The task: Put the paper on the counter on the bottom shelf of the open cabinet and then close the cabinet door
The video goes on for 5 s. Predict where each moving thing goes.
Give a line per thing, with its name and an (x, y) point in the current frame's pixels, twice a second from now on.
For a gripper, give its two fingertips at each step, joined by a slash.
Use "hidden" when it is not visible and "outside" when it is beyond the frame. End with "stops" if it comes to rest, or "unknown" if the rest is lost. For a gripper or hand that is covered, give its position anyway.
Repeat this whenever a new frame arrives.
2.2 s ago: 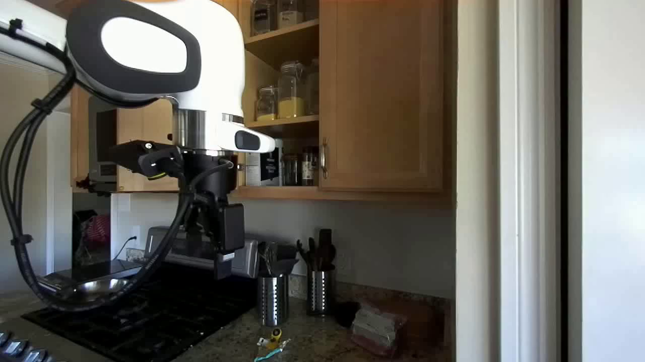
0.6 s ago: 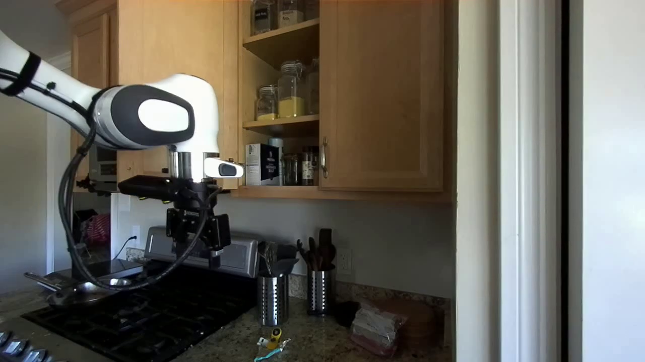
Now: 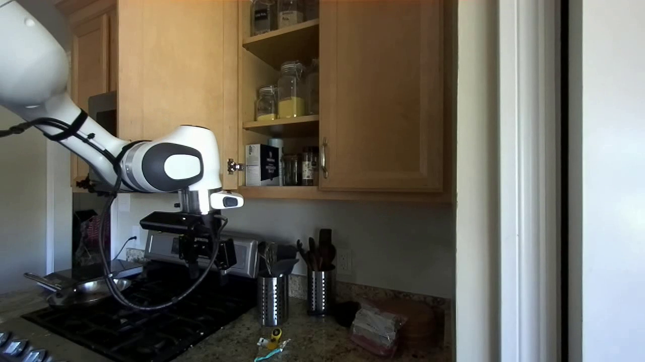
gripper: (224, 283)/(197, 277) (225, 282)/(197, 277) (231, 292)/(204, 286) (249, 302)/(224, 296) (264, 314)/(241, 308) (264, 315)/(241, 309) (274, 330)/(254, 324) (283, 344)/(263, 337) (288, 360)/(269, 352) (292, 361)/(279, 354) (288, 354)/(285, 352)

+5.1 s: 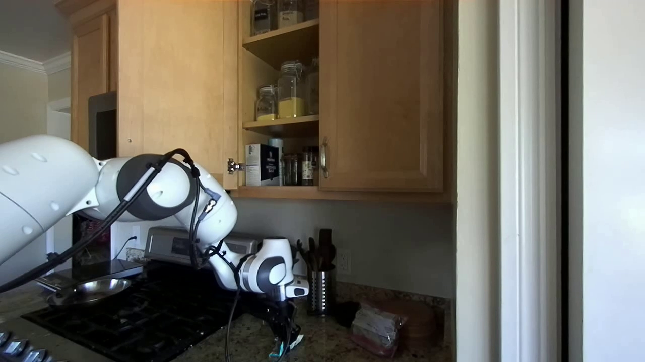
teal, white and yellow paper wrapper: (285, 346) (285, 338) (285, 312) (280, 278) (275, 245) (277, 211) (280, 185) (282, 177) (284, 175) (285, 173) (280, 170)
gripper: (288, 353)/(286, 352) (287, 345)/(286, 345) (286, 314)/(284, 314) (279, 282)/(277, 281) (275, 247)/(274, 247) (278, 211)/(276, 211) (283, 184)/(281, 184) (282, 169)/(281, 169) (286, 172)/(285, 172) (287, 174)/(285, 175) (282, 171)/(281, 171)

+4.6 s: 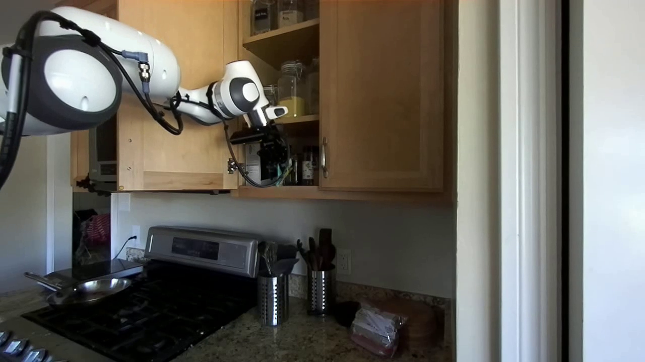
gripper: (285, 173)/(284, 173) (283, 173)/(282, 173) (296, 184)/(290, 185) (299, 179)/(283, 181) (295, 176)/(275, 179) (293, 185)/(272, 189) (296, 181)/(277, 190) (300, 177)/(281, 186) (306, 178)/(287, 186) (303, 174)/(283, 178) (298, 169)/(278, 173)

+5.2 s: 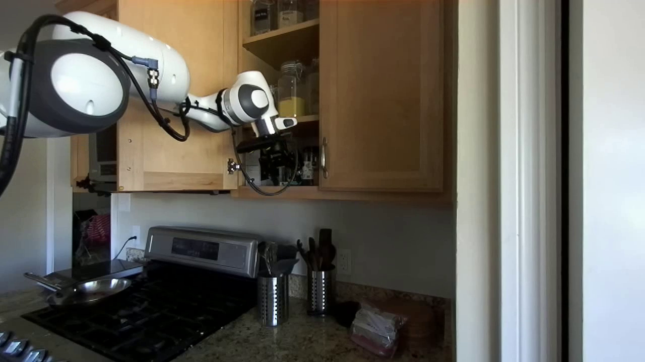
gripper: (300, 181)/(279, 185) (296, 233)/(274, 232) (280, 256)/(257, 254) (276, 263)/(253, 260) (276, 261)/(253, 258) (263, 253)/(238, 248) (237, 237)/(208, 232) (220, 221)/(187, 217) (215, 220)/(182, 217) (176, 196)/(138, 191) (145, 181)/(104, 175)

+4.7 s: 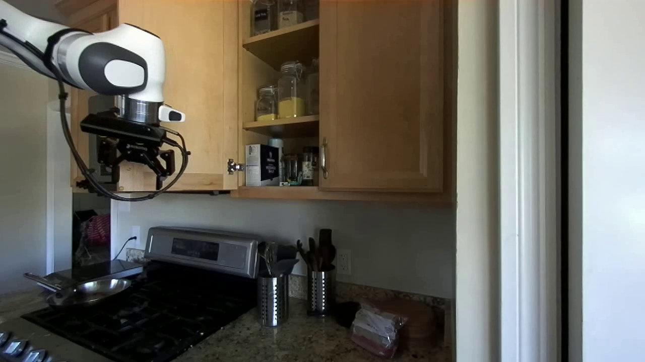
wooden cabinet door: (177, 95) (177, 95) (177, 95) (177, 95) (177, 95) (178, 95) (188, 95) (207, 95) (228, 95) (246, 95) (255, 95)
gripper: (161, 189)/(122, 183) (143, 176)/(103, 171) (145, 167)/(108, 162) (143, 162)/(108, 157) (154, 165)/(120, 160) (157, 164)/(123, 160) (169, 160)/(135, 159) (221, 155)/(190, 161) (255, 153)/(227, 166) (280, 162)/(253, 180) (242, 200)/(223, 204)

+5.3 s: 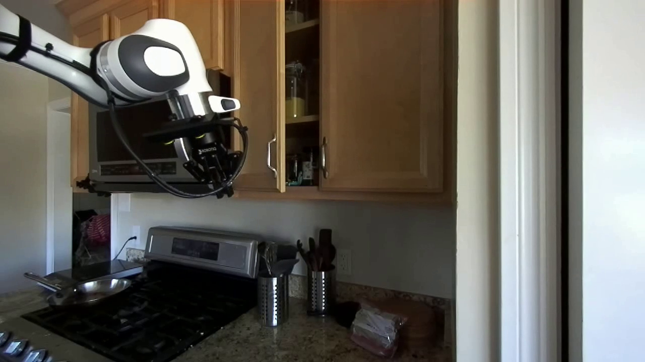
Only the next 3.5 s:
wooden cabinet door: (260, 95) (263, 95) (265, 95) (270, 95) (272, 95) stops
gripper: (232, 195)/(223, 197) (247, 182)/(246, 183) (265, 179)/(263, 179) (284, 184)/(283, 184) (290, 185)/(289, 185) (281, 192)/(280, 192) (239, 215)/(235, 214) (221, 233)/(200, 229)

